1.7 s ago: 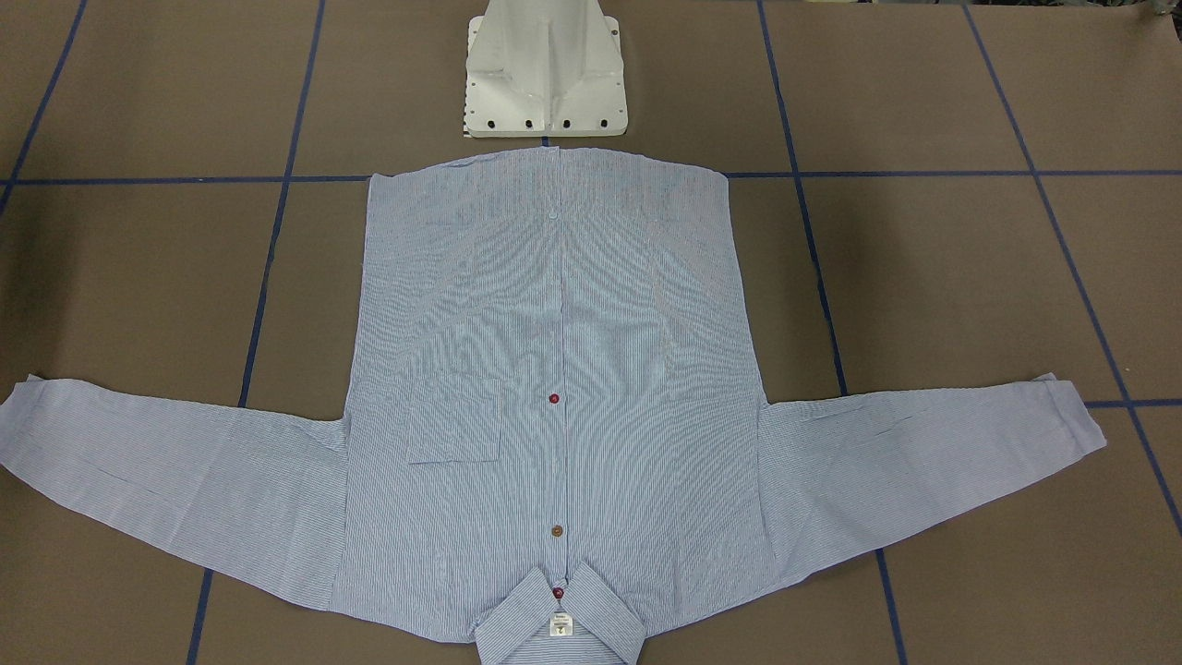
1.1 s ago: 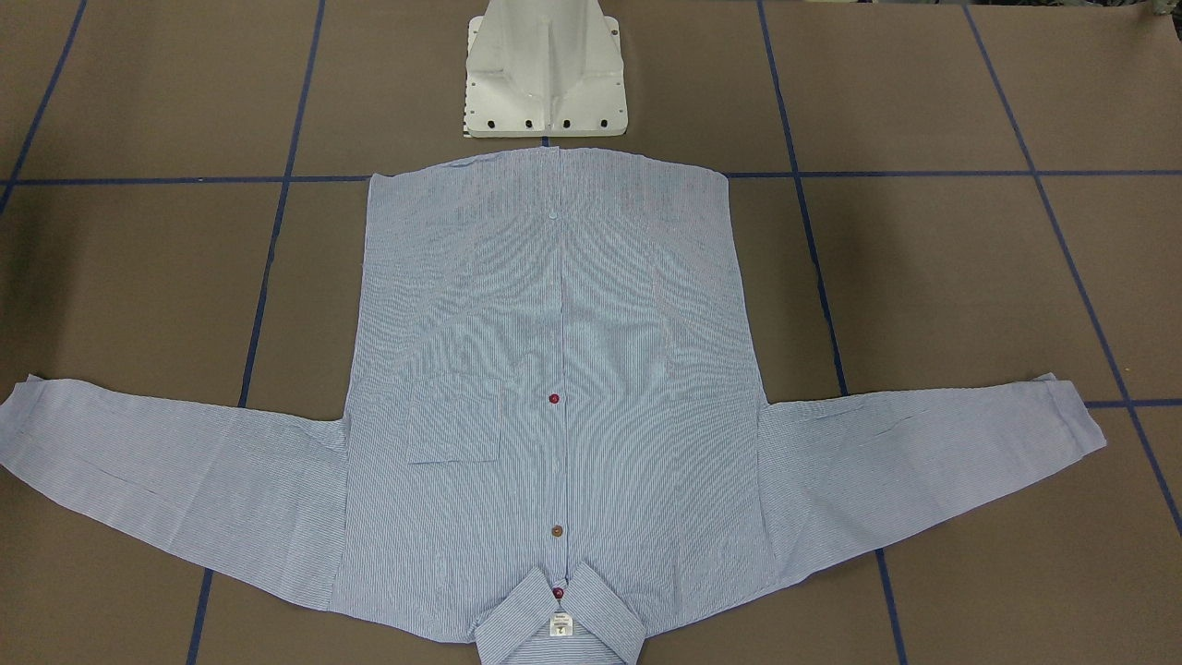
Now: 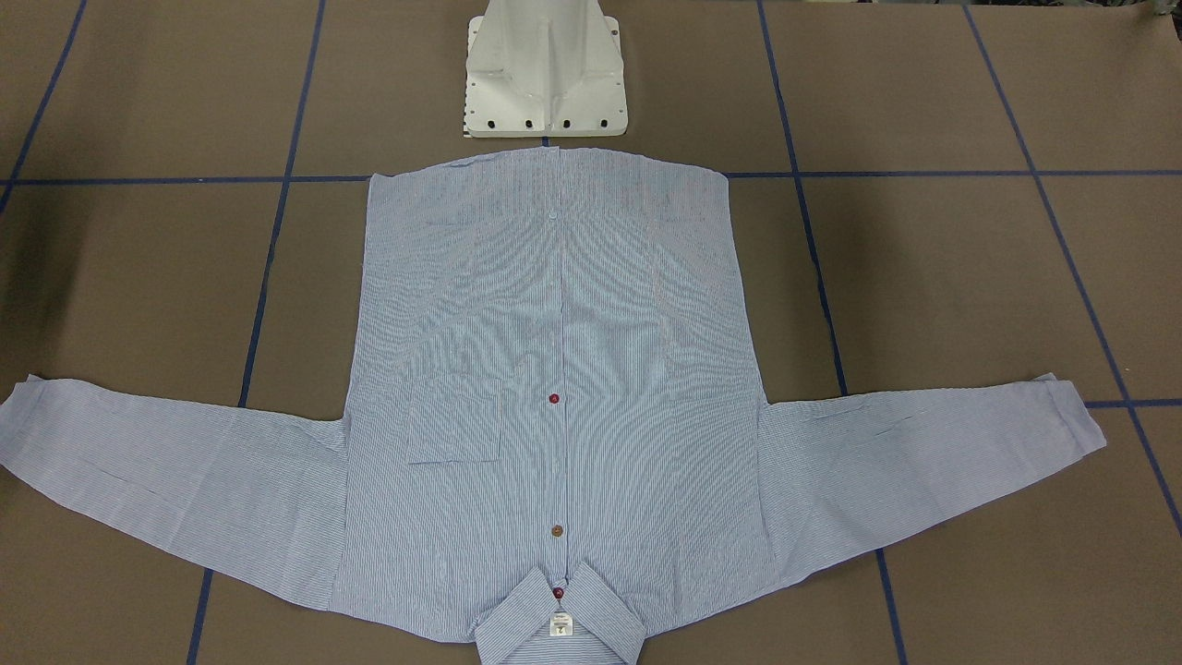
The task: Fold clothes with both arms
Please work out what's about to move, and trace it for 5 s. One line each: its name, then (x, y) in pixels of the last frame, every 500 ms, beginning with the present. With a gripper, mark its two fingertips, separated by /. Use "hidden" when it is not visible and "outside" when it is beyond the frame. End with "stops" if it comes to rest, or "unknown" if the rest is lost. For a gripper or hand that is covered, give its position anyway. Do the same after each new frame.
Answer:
light blue striped shirt: (552, 417) (552, 417) (552, 417) (552, 417) (552, 417) (552, 417) (554, 417) (560, 417) (577, 415) (593, 413) (606, 412)
robot's right gripper: outside outside (29, 401)/outside (38, 394)/outside (44, 393)/(4, 377) (41, 393)/(28, 387) (52, 390)/(51, 390) (113, 415)/(112, 415) (322, 440)/(321, 440) (530, 430)/(529, 430) (618, 410)/(617, 410)

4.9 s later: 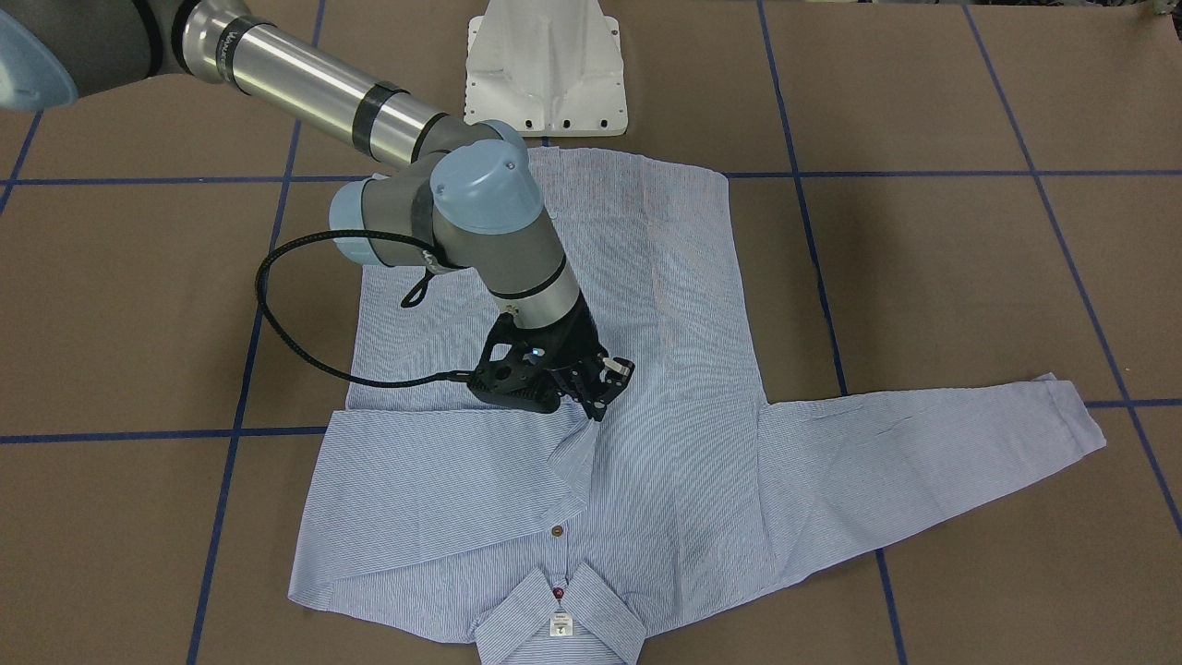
robot's left gripper: outside outside outside outside/(1173, 298) (1120, 343)/(1058, 327) (1042, 381)/(984, 379) (1070, 389)/(1018, 392) (1088, 391)/(1051, 394) (1077, 392)/(1063, 393) (1073, 395)/(1073, 395) (1071, 423)/(1071, 423)
robot's right gripper: (601, 414)/(600, 414) (644, 405)/(643, 405) (674, 402)/(646, 398) (707, 393)/(639, 382) (695, 356)/(626, 343) (476, 368)/(416, 349) (352, 398)/(293, 379) (325, 407)/(265, 389) (324, 409)/(263, 391) (322, 410)/(262, 392) (277, 423)/(217, 403)

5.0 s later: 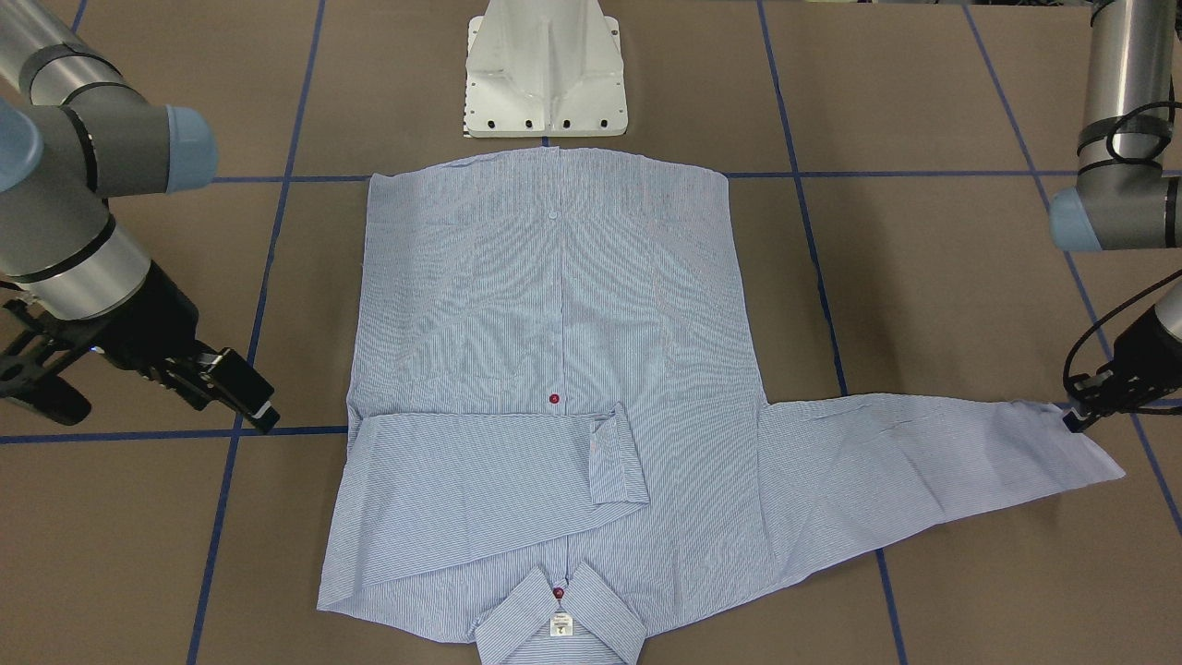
light blue striped shirt: (611, 412) (594, 410) (579, 407) (564, 403) stops
robot's left gripper: (1070, 425)/(1070, 425) (926, 441)/(926, 441) (650, 387)/(650, 388) (513, 371)/(513, 371) (456, 359)/(456, 359) (460, 354)/(425, 357) (551, 305)/(488, 300) (671, 282)/(613, 267) (743, 301)/(686, 286) (758, 306)/(702, 294) (759, 308)/(703, 296)
robot's right gripper: (275, 424)/(214, 404) (184, 434)/(121, 416) (143, 436)/(76, 422) (130, 438)/(62, 425) (126, 439)/(57, 426) (125, 440)/(57, 426) (227, 384)/(166, 370) (368, 264)/(319, 249) (403, 200)/(361, 184) (406, 186)/(367, 170) (402, 189)/(367, 174)

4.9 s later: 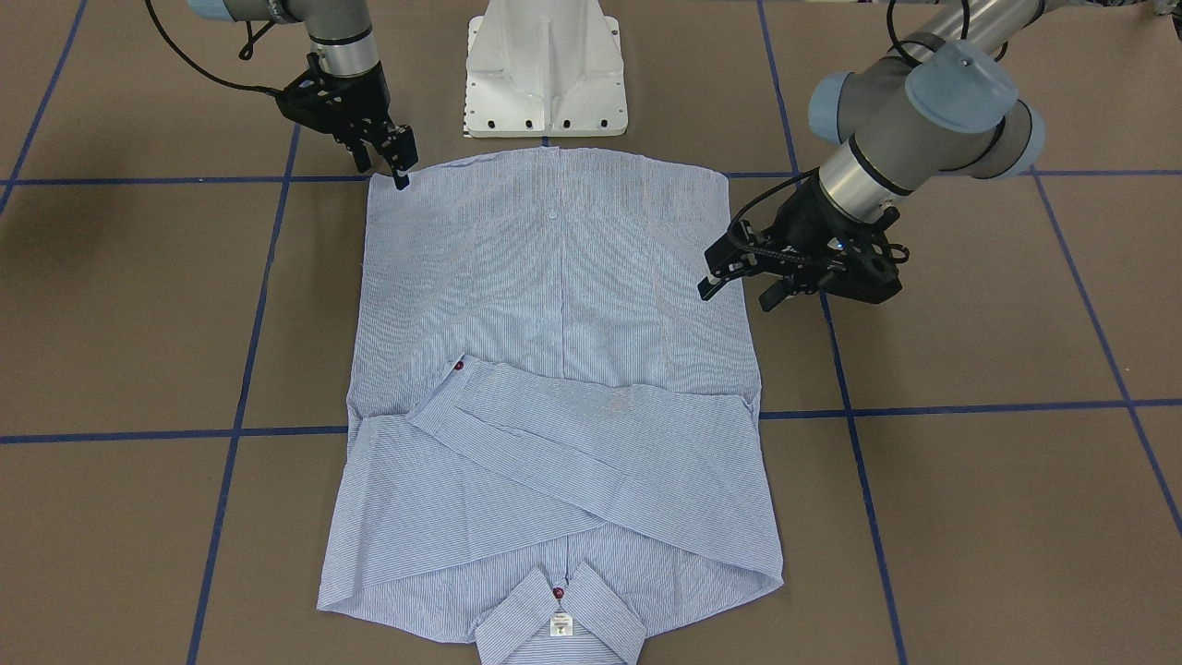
light blue striped shirt: (556, 401) (556, 401) (556, 401) (556, 401) (554, 401) (554, 401) (554, 401) (554, 401) (554, 401) (555, 391) (555, 376)
robot's left gripper: (759, 307)/(703, 296) (759, 309)/(703, 297) (758, 309)/(702, 298) (761, 292)/(709, 287) (748, 204)/(702, 204) (721, 173)/(679, 182) (724, 171)/(684, 182) (726, 176)/(691, 186) (718, 185)/(702, 189) (718, 175)/(718, 175) (706, 145)/(706, 145)
robot's right gripper: (403, 188)/(368, 172) (398, 193)/(366, 178) (390, 193)/(375, 185) (379, 188)/(378, 187) (370, 184)/(369, 183) (369, 184)/(368, 183) (369, 184)/(368, 183) (370, 184)/(369, 183) (370, 184)/(369, 183) (371, 182)/(370, 182) (373, 168)/(372, 167)

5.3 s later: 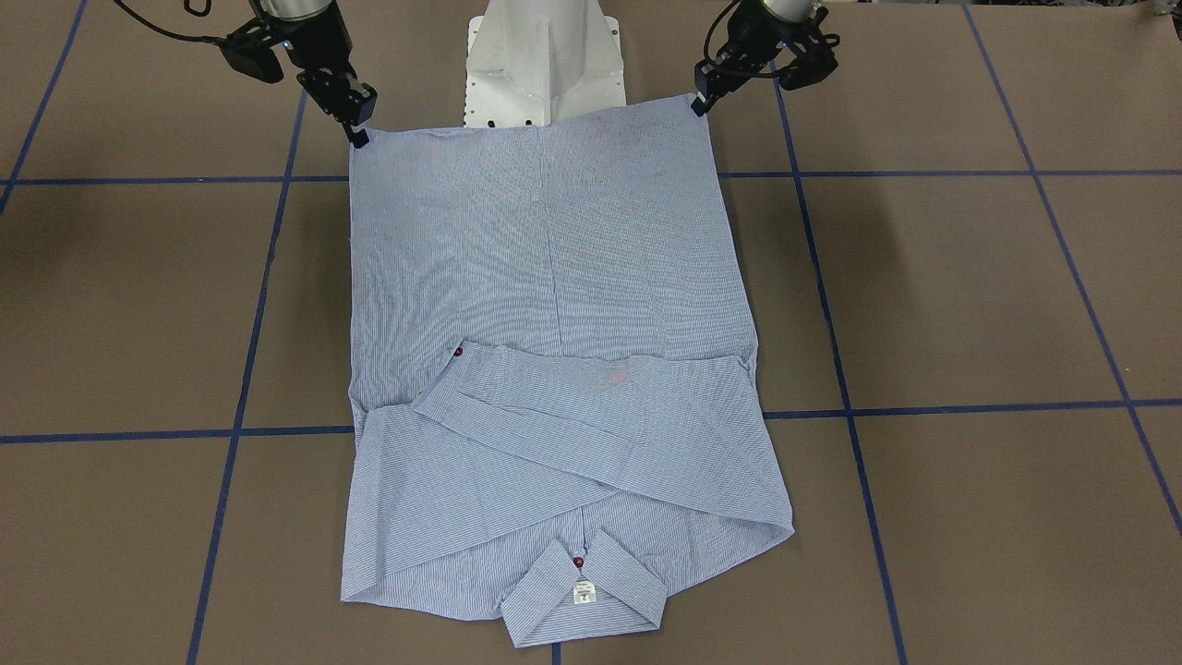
light blue striped shirt: (556, 368) (555, 353) (556, 357) (559, 375) (562, 395) (566, 420) (569, 435) (571, 442) (575, 448) (580, 453) (583, 456)
robot's left gripper: (696, 112)/(695, 112) (697, 91)/(697, 91) (717, 145)/(717, 145) (747, 157)/(747, 157) (774, 174)/(774, 174) (772, 241)/(772, 242) (765, 341)/(765, 341) (781, 388)/(780, 388) (791, 414)/(791, 414) (797, 457)/(797, 457) (813, 474)/(808, 479)
robot's right gripper: (362, 145)/(361, 144) (353, 140)/(352, 140) (342, 182)/(341, 182) (318, 205)/(317, 205) (320, 225)/(319, 225) (334, 295)/(333, 294) (328, 376)/(328, 375) (359, 452)/(358, 451) (363, 503)/(362, 502) (358, 526)/(357, 524) (369, 553)/(361, 537)

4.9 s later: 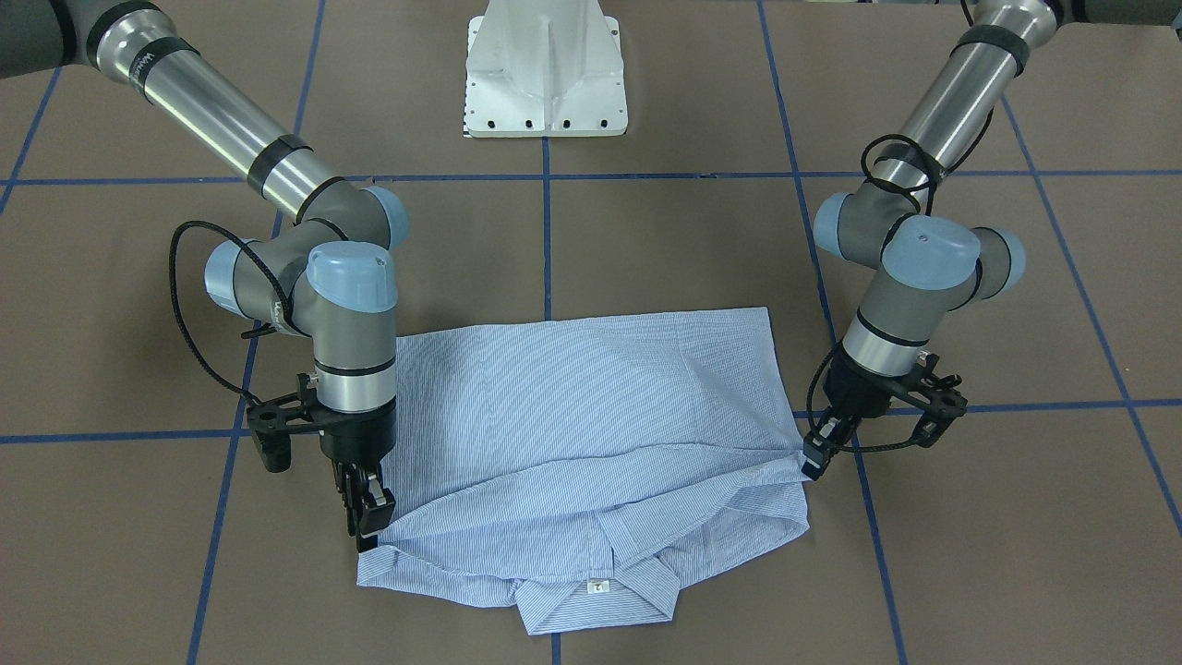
light blue striped shirt: (584, 456) (583, 456) (582, 456) (582, 456) (582, 456) (582, 456) (573, 444) (541, 401) (515, 356) (495, 310) (475, 263)
robot's left gripper: (811, 474)/(810, 475) (826, 477)/(809, 492) (848, 490)/(830, 506) (851, 488)/(833, 503) (850, 488)/(832, 502) (849, 488)/(831, 502) (851, 488)/(833, 503) (851, 487)/(833, 502) (846, 485)/(829, 500) (814, 434)/(796, 446) (749, 304)/(730, 314)
robot's right gripper: (366, 545)/(362, 537) (369, 572)/(350, 531) (377, 502)/(358, 468) (381, 393)/(360, 369) (383, 367)/(361, 345) (387, 359)/(367, 339) (383, 348)/(381, 346) (374, 280)/(374, 280) (382, 118)/(382, 117) (383, 75)/(362, 61) (369, 252)/(338, 222)

